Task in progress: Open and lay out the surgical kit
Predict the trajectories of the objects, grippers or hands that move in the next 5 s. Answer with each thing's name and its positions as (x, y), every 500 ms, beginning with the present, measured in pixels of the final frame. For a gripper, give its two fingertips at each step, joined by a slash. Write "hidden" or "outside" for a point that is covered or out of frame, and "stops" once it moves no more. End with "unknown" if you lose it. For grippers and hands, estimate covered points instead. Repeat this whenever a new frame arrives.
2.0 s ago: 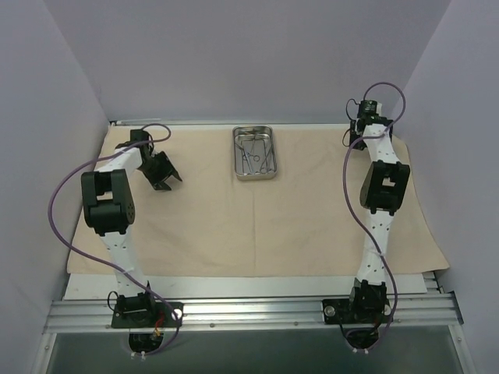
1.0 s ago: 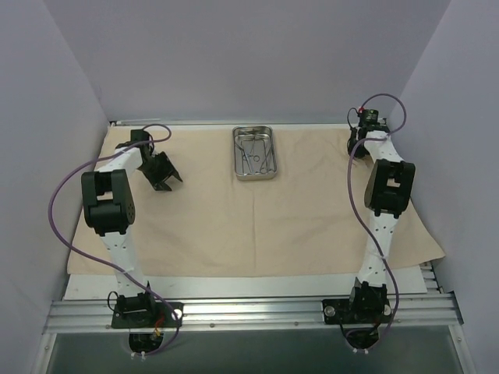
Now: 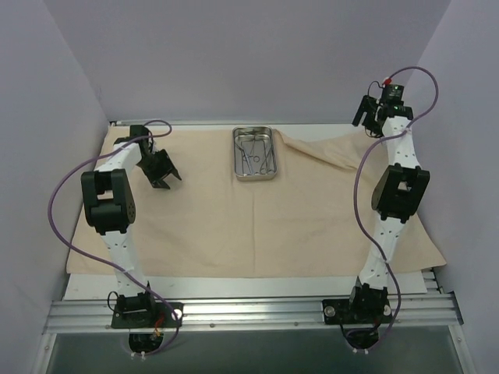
robot's left gripper: (170, 187)/(181, 179) (171, 187)/(181, 179) (171, 183)/(181, 175) (168, 180)/(179, 173) (166, 185)/(177, 177) (155, 192)/(170, 185) (133, 211)/(151, 203) (128, 228)/(143, 217) (131, 217)/(147, 207) (136, 201)/(153, 191) (138, 209)/(154, 198)
robot's right gripper: (354, 125)/(373, 132) (350, 147)/(352, 148) (367, 148)/(369, 148) (370, 134)/(380, 138) (359, 183)/(369, 189) (366, 186)/(381, 193) (327, 168)/(344, 171) (322, 168)/(339, 171) (343, 149)/(360, 155) (346, 150)/(362, 154) (311, 122)/(332, 132)

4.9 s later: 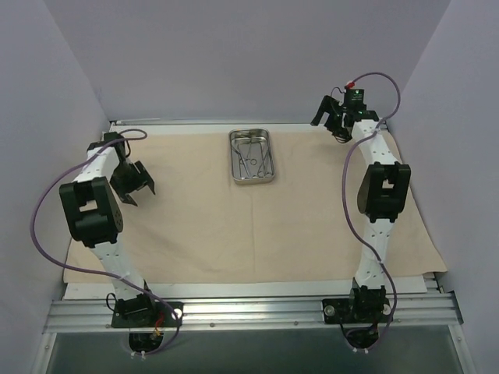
steel tray: (252, 157) (252, 157) (252, 157) (252, 157) (253, 157) (273, 169) (292, 206) (295, 219) stops
steel surgical scissors: (246, 166) (246, 166) (246, 166) (247, 166) (254, 164) (274, 179) (294, 214) (295, 226) stops
steel ring-handled forceps: (249, 154) (249, 154) (249, 154) (250, 154) (252, 155) (275, 167) (294, 202) (297, 213) stops
steel ring-handled clamp: (264, 164) (264, 164) (264, 164) (264, 164) (265, 164) (286, 180) (305, 217) (306, 230) stops
robot's left gripper: (137, 205)/(154, 195) (135, 212)/(153, 202) (137, 192)/(154, 181) (152, 188)/(170, 178) (156, 185)/(174, 175) (172, 178)/(191, 169) (206, 179)/(226, 174) (244, 187)/(262, 187) (240, 186)/(257, 186) (219, 177)/(236, 176) (217, 184)/(234, 182)
robot's right gripper: (311, 124)/(333, 134) (272, 134)/(291, 139) (264, 154)/(279, 156) (265, 162)/(271, 163) (269, 161)/(271, 161) (290, 176)/(293, 177) (314, 219)/(317, 220) (314, 230)/(318, 231) (304, 210)/(317, 214) (286, 216)/(294, 219) (288, 227)/(295, 230)

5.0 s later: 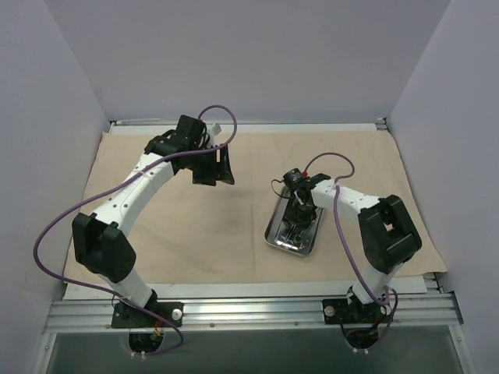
steel surgical scissors: (295, 227) (295, 227) (295, 223) (293, 211) (282, 190) (278, 177) (276, 176) (237, 169) (217, 174) (209, 168) (200, 148)
robot's left gripper: (217, 184)/(234, 182) (214, 181)/(231, 179) (214, 182)/(232, 180) (234, 182)/(249, 180) (257, 191)/(271, 190) (262, 194)/(271, 193) (270, 193)/(270, 193) (234, 183)/(234, 183) (210, 186)/(210, 186) (208, 180)/(208, 180) (205, 150)/(205, 150)
robot's right gripper: (288, 227)/(295, 230) (288, 226)/(295, 229) (292, 226)/(295, 226) (292, 206)/(295, 207) (279, 180)/(282, 182) (275, 175)/(278, 176) (273, 175)/(276, 176) (284, 159)/(300, 165) (286, 168)/(302, 174) (286, 174)/(302, 180) (286, 178)/(302, 184)

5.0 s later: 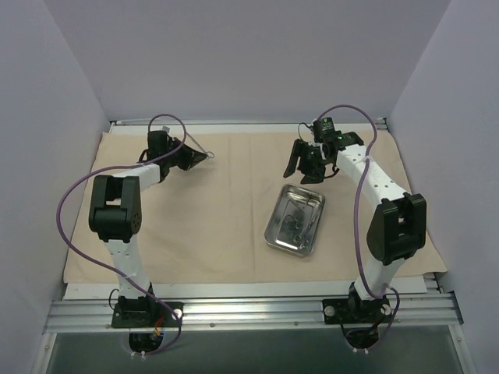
robot's left gripper: (206, 156)/(206, 156) (206, 153)/(206, 153) (205, 160)/(208, 153) (198, 177)/(204, 166) (183, 168)/(192, 161) (181, 175)/(192, 168) (182, 176)/(192, 170) (182, 177)/(192, 171) (183, 177)/(193, 171) (207, 182)/(217, 179) (218, 183)/(228, 180)
robot's right gripper: (286, 176)/(301, 182) (294, 177)/(309, 183) (294, 176)/(310, 183) (294, 175)/(309, 182) (291, 197)/(302, 199) (298, 219)/(306, 221) (295, 212)/(303, 216) (292, 208)/(302, 213) (295, 212)/(299, 214) (295, 215)/(296, 216) (295, 219)/(300, 220)

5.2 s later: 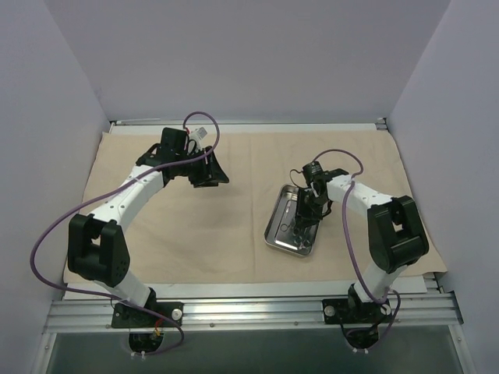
robot's left gripper: (219, 183)/(229, 180) (220, 184)/(230, 180) (220, 183)/(230, 180) (225, 185)/(235, 182) (244, 191)/(253, 189) (245, 192)/(254, 189) (243, 191)/(252, 189) (240, 191)/(249, 189) (236, 189)/(245, 186) (235, 191)/(244, 188) (253, 197)/(262, 195)
robot's right gripper: (296, 225)/(302, 227) (294, 231)/(301, 232) (294, 228)/(296, 228) (297, 227)/(299, 227) (298, 220)/(300, 220) (295, 210)/(304, 211) (292, 208)/(300, 210) (287, 209)/(294, 210) (286, 210)/(291, 210) (288, 209)/(289, 209) (296, 211)/(298, 212)

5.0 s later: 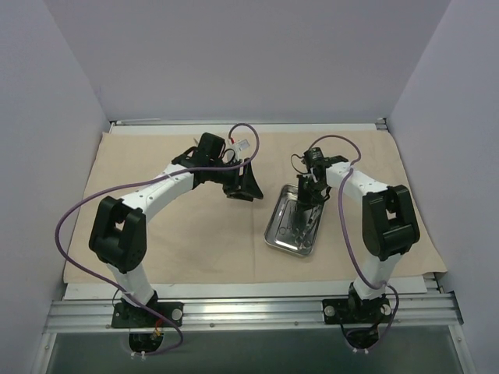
robot's left gripper: (254, 198)/(263, 196) (257, 198)/(266, 195) (254, 198)/(263, 195) (245, 199)/(254, 195) (240, 200)/(249, 196) (239, 200)/(248, 196) (239, 201)/(248, 197) (253, 204)/(262, 198) (270, 215)/(281, 209) (270, 218)/(280, 212) (256, 210)/(266, 204)
robot's right gripper: (296, 211)/(298, 211) (295, 219)/(300, 219) (282, 227)/(289, 227) (274, 229)/(281, 229) (273, 231)/(279, 231) (276, 230)/(281, 230) (279, 228)/(281, 228) (281, 219)/(283, 220) (285, 226)/(287, 226) (289, 217)/(296, 219) (290, 207)/(295, 207)

